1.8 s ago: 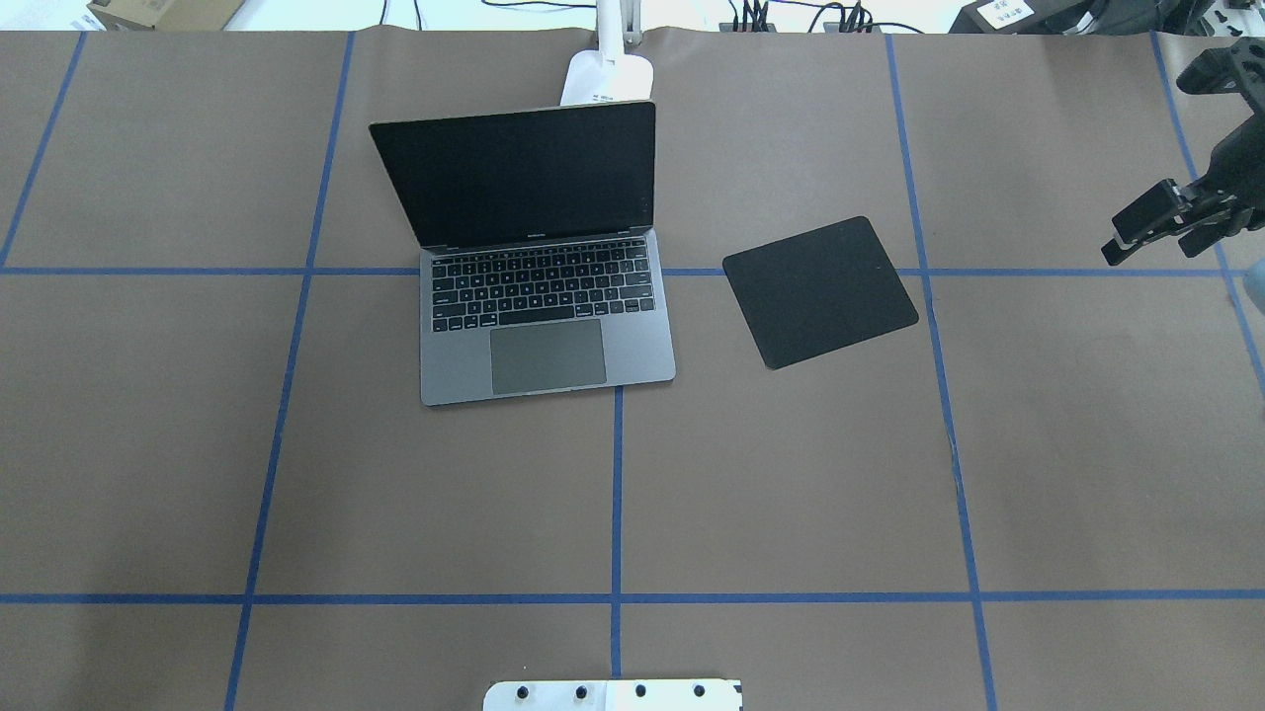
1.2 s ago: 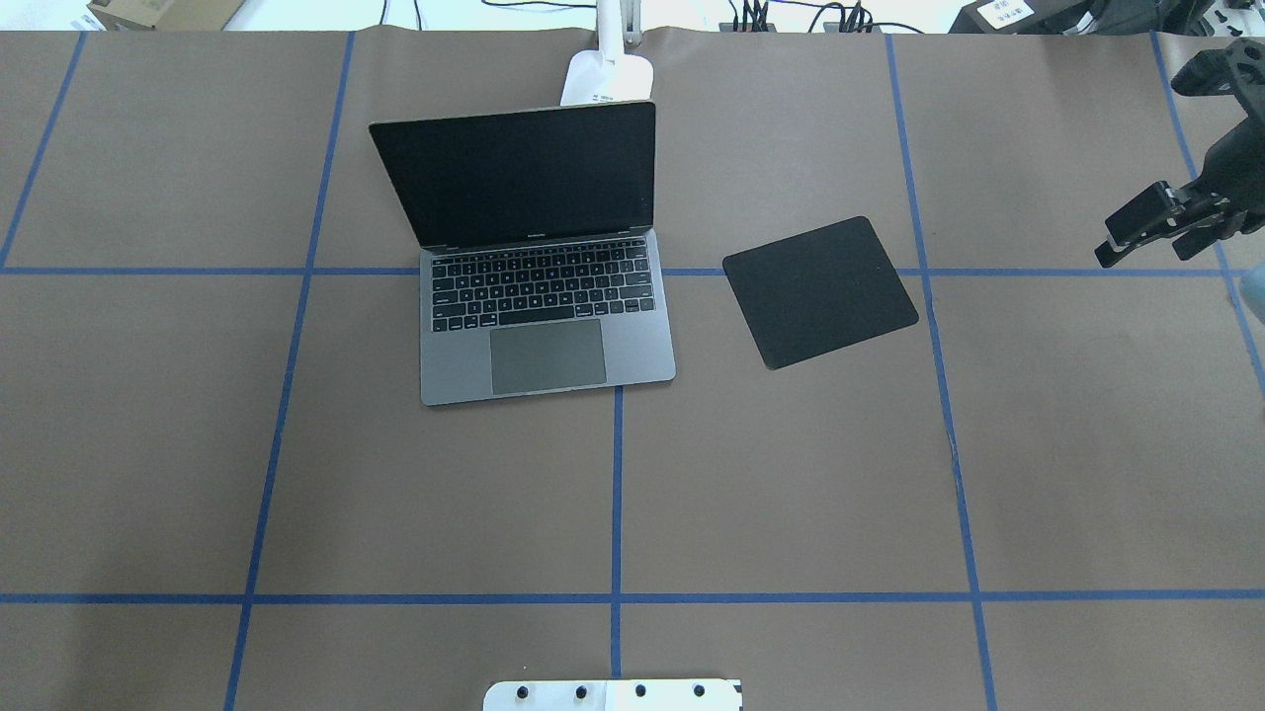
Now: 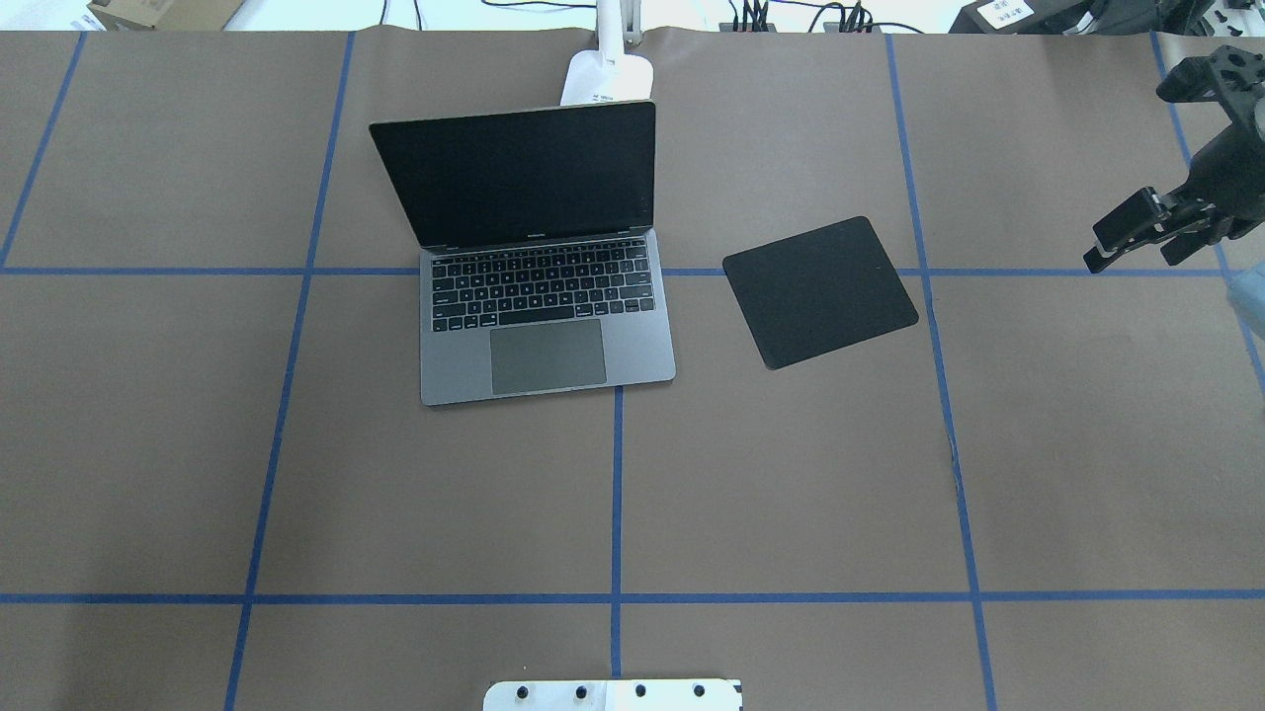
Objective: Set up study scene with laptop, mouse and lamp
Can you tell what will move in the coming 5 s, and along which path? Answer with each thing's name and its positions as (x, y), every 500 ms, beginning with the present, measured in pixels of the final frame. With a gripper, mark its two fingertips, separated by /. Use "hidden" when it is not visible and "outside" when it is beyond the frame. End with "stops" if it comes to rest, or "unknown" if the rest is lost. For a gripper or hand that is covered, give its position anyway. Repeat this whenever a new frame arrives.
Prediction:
white computer mouse: hidden hidden hidden hidden (36, 701) (66, 688) (173, 639) (289, 582) (392, 541) (535, 488) (650, 427)
robot's left gripper: outside outside outside outside outside (44, 705)/(92, 692) (152, 653)/(197, 639) (275, 582)/(319, 566) (388, 540)/(434, 522) (518, 491)/(567, 473) (643, 420)/(692, 407)
robot's right gripper: (1092, 265)/(1166, 256) (1078, 267)/(1152, 260) (1072, 268)/(1147, 262) (1067, 275)/(1141, 269) (1062, 278)/(1136, 272) (1052, 277)/(1125, 271) (1037, 267)/(1109, 261) (1035, 265)/(1106, 258) (1037, 265)/(1108, 259) (1046, 265)/(1117, 257) (1052, 260)/(1125, 251)

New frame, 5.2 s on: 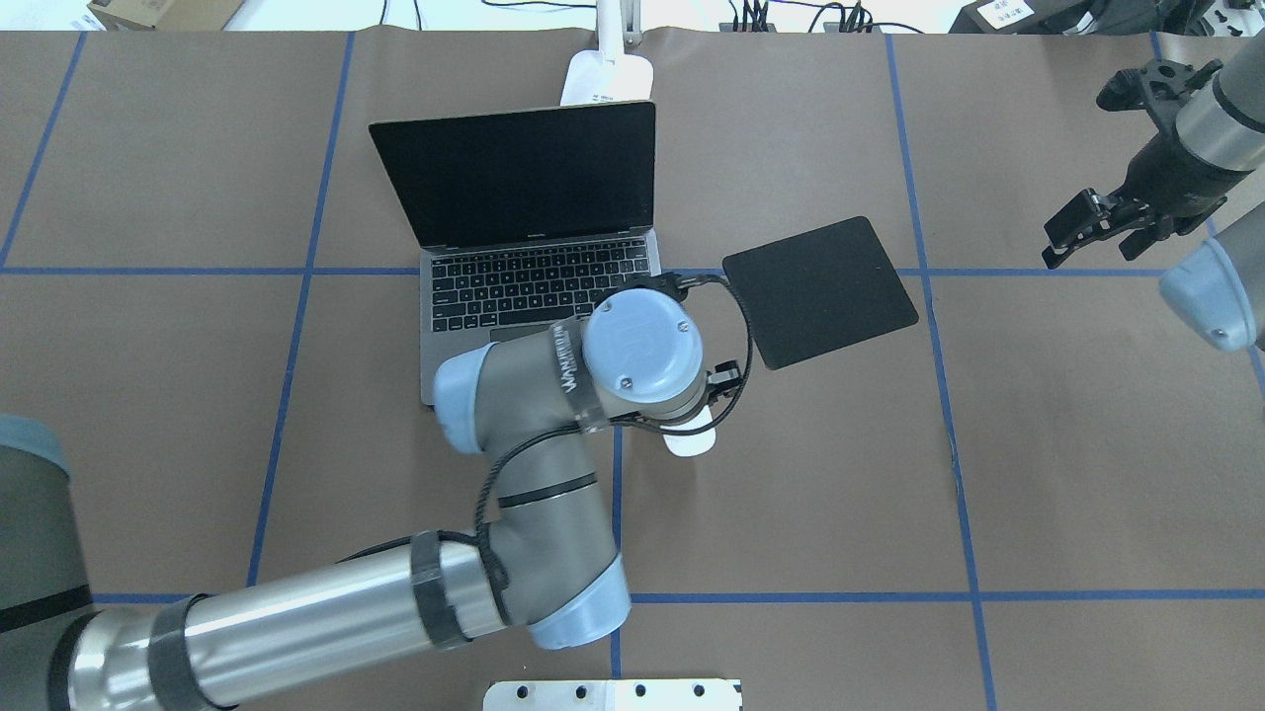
white computer mouse: (680, 409) (751, 329) (771, 312) (782, 303) stops
robot's left gripper: (676, 393)/(724, 381) (731, 325)/(778, 316) (752, 303)/(799, 296) (759, 298)/(805, 289) (755, 298)/(800, 288) (753, 298)/(803, 287) (753, 292)/(812, 280) (754, 255)/(817, 243) (607, 280)/(674, 274) (327, 274)/(391, 284) (11, 233)/(71, 256)
robot's right gripper: (1051, 259)/(1124, 251) (1048, 256)/(1121, 247) (1047, 254)/(1120, 246) (1047, 254)/(1120, 246) (1049, 256)/(1121, 248) (1049, 257)/(1122, 249) (1050, 257)/(1123, 248) (1053, 246)/(1127, 237) (1050, 228)/(1124, 220) (1048, 210)/(1123, 199) (1099, 193)/(1179, 185)

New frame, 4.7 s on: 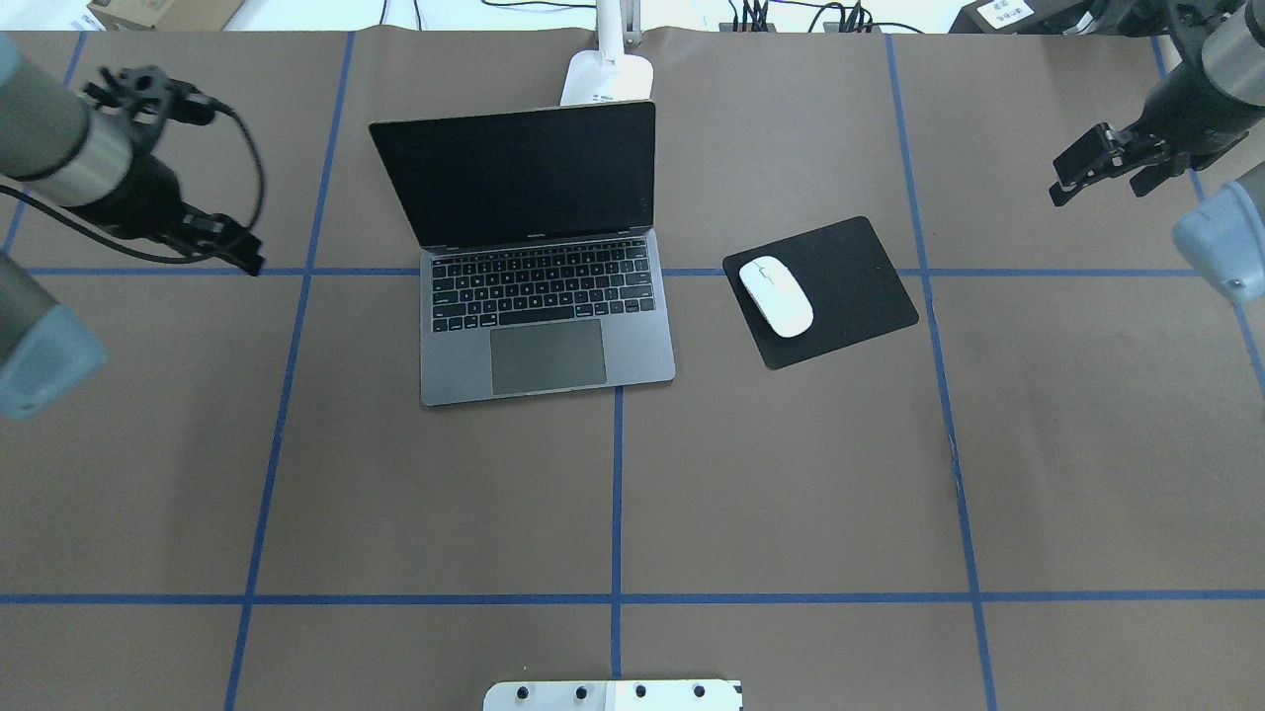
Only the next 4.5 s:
robot's left gripper: (159, 244)/(219, 264) outside outside outside outside outside outside outside outside outside
robot's right gripper: (1062, 196)/(1139, 186) (1145, 225)/(1226, 219) (1240, 299)/outside outside outside outside outside outside stops

